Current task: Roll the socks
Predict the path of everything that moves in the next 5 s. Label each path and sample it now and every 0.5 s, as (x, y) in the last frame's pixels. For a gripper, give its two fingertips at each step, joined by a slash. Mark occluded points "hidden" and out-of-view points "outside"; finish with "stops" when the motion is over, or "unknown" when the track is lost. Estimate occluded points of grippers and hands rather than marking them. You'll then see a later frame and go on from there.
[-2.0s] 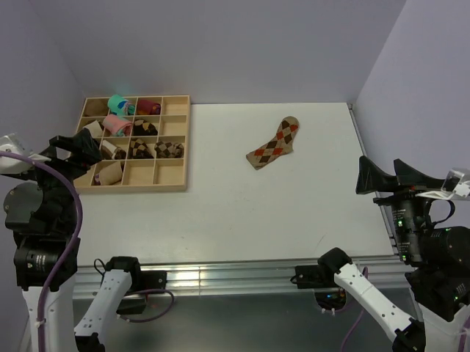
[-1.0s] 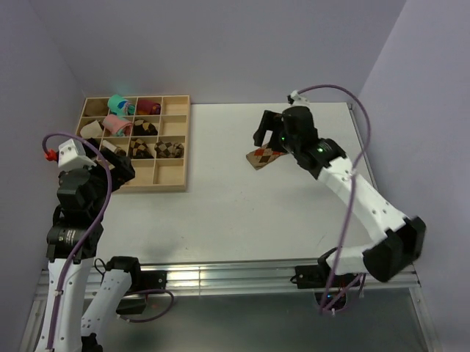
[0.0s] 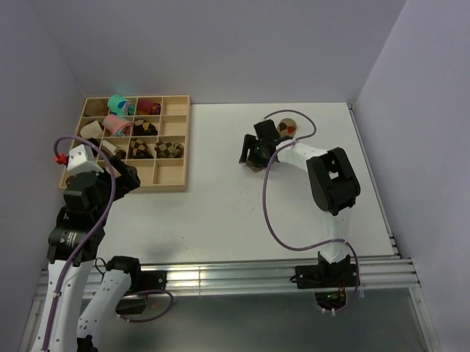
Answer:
brown argyle sock: (274, 147) (251, 178) (250, 180) (249, 179) (245, 180) (239, 184) (232, 187) (232, 185) (233, 184) stops
robot's left gripper: (108, 180)/(134, 168) (120, 175)/(144, 163) (133, 176)/(155, 163) (135, 179)/(156, 166) (138, 181)/(159, 168) (150, 189)/(170, 175) (174, 202)/(191, 190) (188, 208)/(204, 195) (197, 211)/(211, 198) (200, 209)/(210, 200) (205, 203)/(206, 202)
robot's right gripper: (240, 163)/(255, 167) (221, 203)/(238, 201) (232, 202)/(242, 196) (231, 212)/(238, 206) (228, 212)/(231, 209) (219, 215)/(219, 215) (214, 216)/(214, 216) (216, 211)/(216, 211) (218, 211)/(218, 211) stops

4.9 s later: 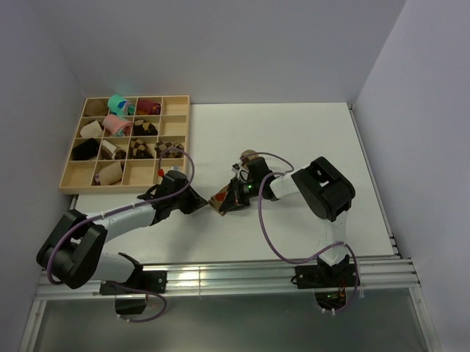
robot's left gripper: (206, 202)/(206, 202) (206, 207)/(206, 207) (210, 205)/(210, 205) (212, 203)/(212, 203) (215, 199)/(215, 199) (216, 200)/(216, 200) (218, 199)/(218, 199) (218, 198)/(218, 198) stops
robot's right gripper: (221, 210)/(221, 210) (221, 210)/(221, 210) (221, 210)/(221, 210) (221, 210)/(221, 210) (221, 210)/(221, 210) (221, 209)/(221, 209) (225, 204)/(229, 205) (223, 205)/(225, 203) (219, 208)/(221, 207) (225, 201)/(226, 201) (223, 205)/(228, 201)

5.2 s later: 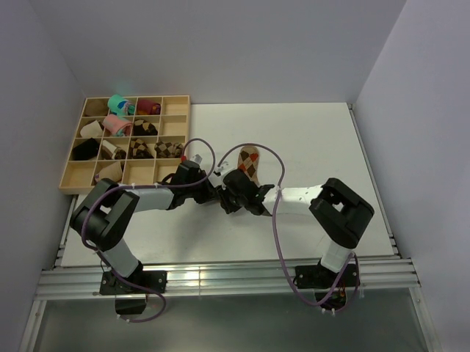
brown argyle sock: (240, 177) (240, 177) (237, 179) (228, 187) (229, 187) (230, 186) (230, 186) (231, 186) stops
robot's left gripper: (220, 196)/(220, 196) (219, 196)/(219, 196) (213, 195)/(214, 194) (191, 198)/(204, 187) (197, 218)/(208, 207) (204, 212)/(210, 206) (208, 208)/(212, 204) (211, 204)/(211, 204) stops
robot's right gripper: (222, 205)/(229, 201) (223, 204)/(228, 202) (221, 205)/(221, 205) (220, 214)/(220, 214) (219, 214)/(219, 214) (220, 213)/(220, 213) (219, 213)/(219, 213) (222, 208)/(226, 209) (215, 212)/(223, 206) (212, 219)/(219, 211) (212, 216)/(219, 209)

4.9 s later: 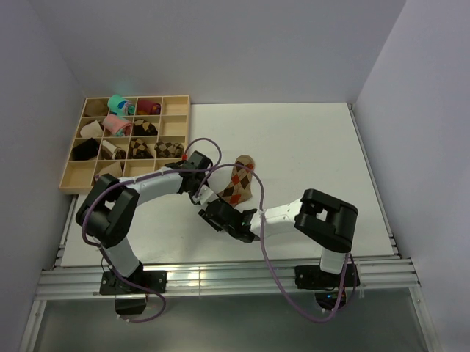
robot's left gripper: (211, 203)/(211, 203) (207, 203)/(210, 202) (193, 204)/(208, 192) (197, 211)/(211, 198) (203, 214)/(215, 203) (206, 213)/(218, 203) (206, 214)/(215, 206) (205, 211)/(214, 205) (208, 212)/(214, 207) (210, 211)/(218, 205) (212, 210)/(219, 205)
robot's right gripper: (212, 216)/(219, 209) (216, 212)/(216, 212) (217, 214)/(217, 214) (220, 216)/(220, 216) stops

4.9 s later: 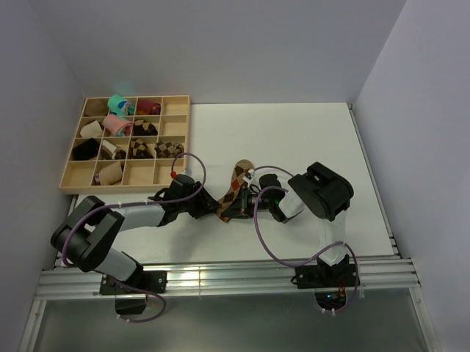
robot's left gripper: (212, 210)/(219, 205) (216, 205)/(216, 205) (215, 202)/(215, 202) (214, 202)/(214, 202) (214, 202)/(214, 202) (213, 202)/(214, 202) (195, 212)/(212, 201) (206, 213)/(219, 203) (213, 215)/(222, 209) (218, 214)/(225, 208) (222, 213)/(226, 210)
robot's right gripper: (223, 215)/(223, 215) (224, 212)/(226, 213) (225, 212)/(231, 209) (215, 208)/(222, 203) (216, 214)/(222, 209) (219, 211)/(219, 211) (223, 215)/(223, 215) (228, 218)/(228, 218) stops

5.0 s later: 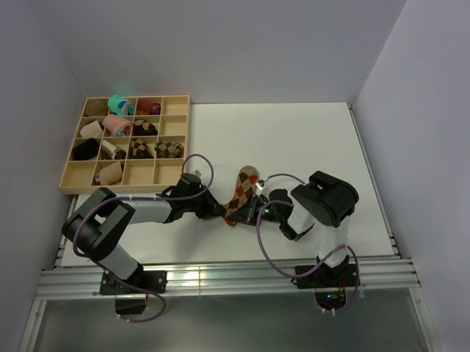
brown argyle sock: (241, 196) (240, 194) (239, 193) (238, 194) (238, 194) (235, 195) (229, 197) (229, 197) (229, 197) (231, 196) (235, 194)
robot's left gripper: (223, 212)/(225, 211) (218, 205)/(218, 205) (215, 203)/(215, 203) (215, 204)/(215, 204) (215, 203)/(215, 203) (199, 209)/(213, 203) (193, 212)/(208, 200) (201, 221)/(213, 209) (206, 219)/(214, 210) (212, 214)/(215, 210) (217, 204)/(217, 204)
robot's right gripper: (229, 218)/(229, 218) (232, 211)/(238, 211) (214, 209)/(222, 205) (213, 216)/(221, 210) (219, 211)/(220, 210) (219, 216)/(220, 215) (217, 219)/(218, 219) (219, 218)/(219, 218) (221, 218)/(221, 218) (221, 218)/(221, 218) (227, 210)/(233, 210)

